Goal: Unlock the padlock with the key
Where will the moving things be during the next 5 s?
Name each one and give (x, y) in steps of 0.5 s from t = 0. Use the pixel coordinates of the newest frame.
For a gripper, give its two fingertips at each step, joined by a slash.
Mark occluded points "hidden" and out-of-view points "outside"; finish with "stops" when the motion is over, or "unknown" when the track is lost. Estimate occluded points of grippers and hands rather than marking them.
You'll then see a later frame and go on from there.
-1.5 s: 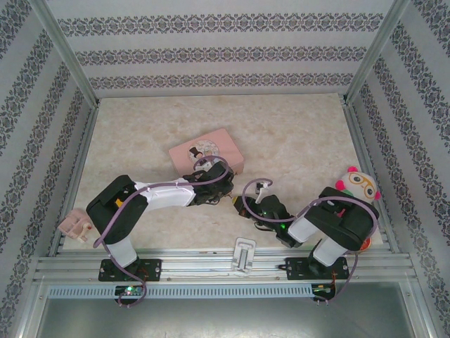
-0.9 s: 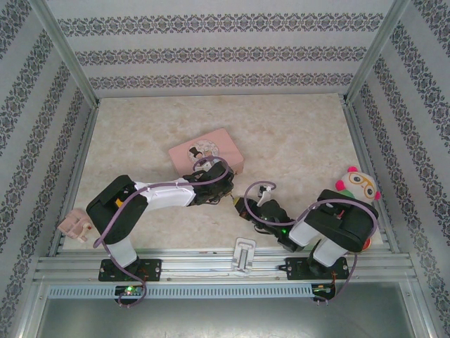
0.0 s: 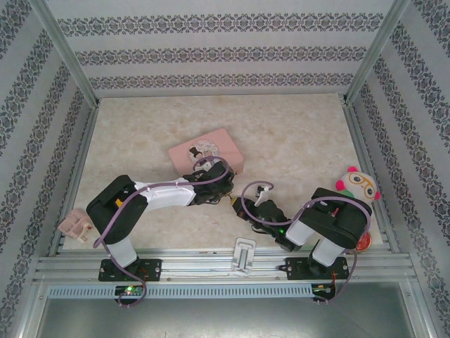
robot's right gripper: (233, 200)/(233, 200) (233, 200)/(233, 200) (233, 199)/(233, 199) (230, 198)/(230, 198) (234, 197)/(234, 197) (234, 197)/(234, 197) (233, 197)/(233, 197) (232, 195)/(232, 196) (231, 195)/(231, 195) (231, 192)/(231, 193) (239, 187)/(242, 191)

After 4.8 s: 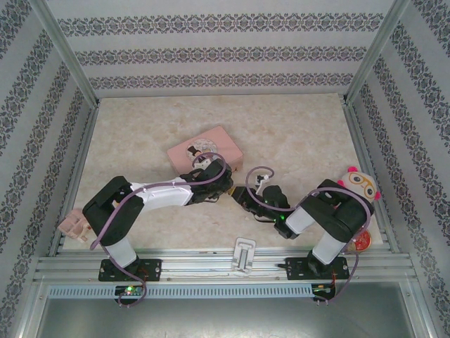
robot's right gripper: (231, 190)/(234, 193) (240, 188)/(243, 191) (248, 202)/(251, 203) (234, 197)/(236, 197) (232, 195)/(233, 195) (231, 197)/(233, 198) (231, 196)/(232, 196) (230, 195)/(230, 195) (229, 195)/(229, 195) (227, 195)/(228, 195) (226, 191)/(226, 191)

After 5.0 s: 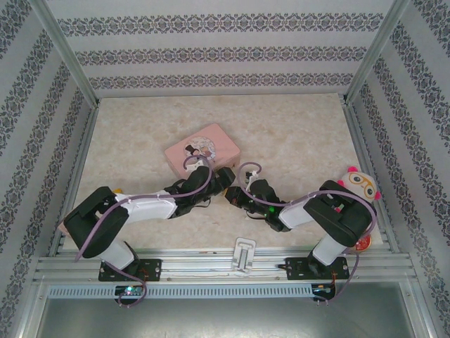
small brass padlock: (223, 187) (222, 184) (222, 182) (222, 181) (222, 178) (222, 175) (214, 184) (210, 184) (208, 184) (206, 183) hidden
small key with yellow head: (226, 192) (226, 188) (227, 186) (227, 185) (226, 183) (227, 182) (218, 192) (214, 193) (211, 193) hidden hidden
robot's left gripper: (216, 185)/(231, 175) (208, 182)/(224, 171) (216, 182)/(223, 176) (218, 180)/(225, 175) (221, 177)/(224, 174) (221, 176)/(223, 175) (211, 185)/(213, 184) (209, 188)/(209, 187) stops
robot's right gripper: (225, 191)/(225, 191) (226, 187)/(226, 187) (227, 185)/(227, 185) (227, 185)/(227, 185) (226, 184)/(226, 184) (227, 183)/(227, 183) (217, 194)/(217, 194) (220, 192)/(221, 193) (225, 196)/(229, 195) (215, 201)/(219, 198) (210, 205)/(215, 201)

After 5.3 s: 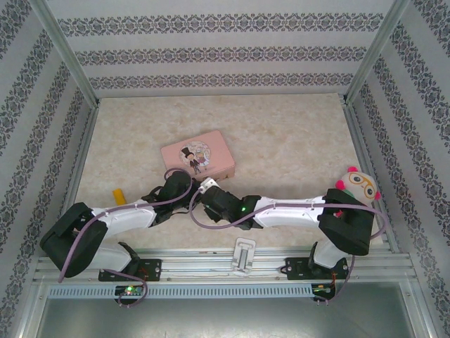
robot's right gripper: (209, 203)/(214, 199) (210, 201)/(214, 197) (211, 197)/(212, 197) (210, 195)/(210, 195) (210, 192)/(210, 192) (208, 191)/(208, 191) (206, 188)/(208, 191) (212, 178)/(217, 180) (208, 194)/(215, 191) (208, 198)/(214, 194) (208, 200)/(213, 196)

